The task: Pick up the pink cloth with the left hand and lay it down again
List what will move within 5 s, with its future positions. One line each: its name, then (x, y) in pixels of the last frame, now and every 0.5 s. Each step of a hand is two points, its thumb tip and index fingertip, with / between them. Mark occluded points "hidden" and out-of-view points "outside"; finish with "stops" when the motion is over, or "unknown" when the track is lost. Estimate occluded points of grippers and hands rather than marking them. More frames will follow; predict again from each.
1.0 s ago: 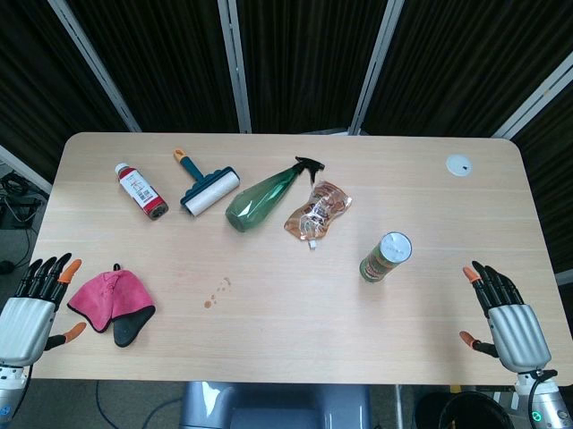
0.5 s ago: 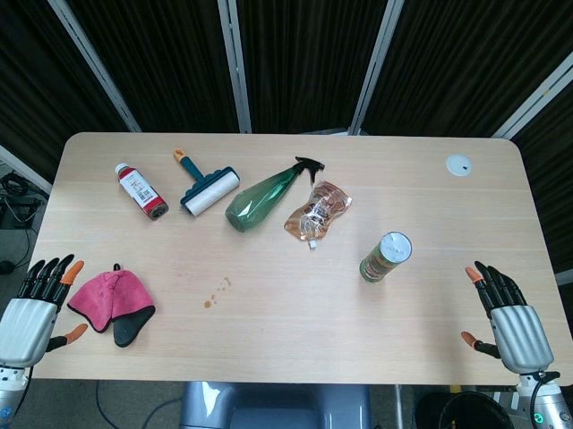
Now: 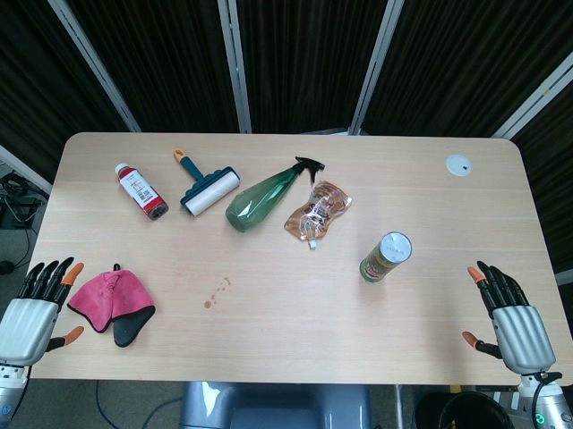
pink cloth: (115, 303) (115, 303) (115, 303) (116, 304) (144, 294) (208, 277) (257, 306) (228, 294) (178, 273) (222, 306) (239, 315)
left robot hand: (82, 328)/(82, 265) (87, 317)/(98, 256) (97, 312)/(111, 263) (109, 302)/(119, 270) (139, 285)/(145, 265) (194, 278)/(203, 255) (244, 306)/(256, 283) (217, 298)/(224, 273) (163, 279)/(170, 255) (213, 314)/(225, 290) (226, 320)/(237, 295)
right robot hand: (464, 333)/(469, 268) (463, 332)/(469, 268) (464, 332)/(471, 267) (465, 330)/(475, 265) stops

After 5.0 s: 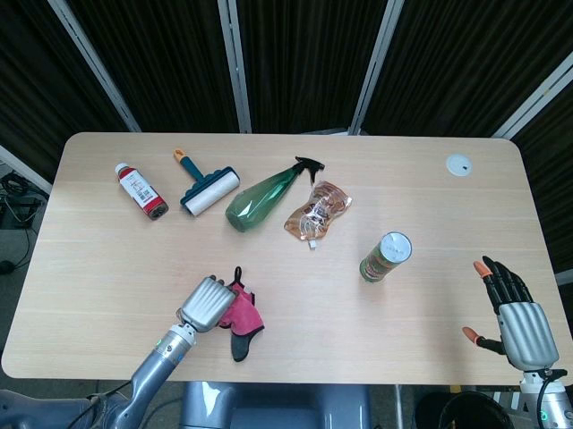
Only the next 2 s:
pink cloth: (239, 315) (177, 272) (174, 242) (171, 236) (174, 242)
left robot hand: (226, 320)/(237, 295) (164, 277)/(172, 253) (158, 247)/(163, 219) (150, 244)/(155, 196) (149, 247)/(155, 192)

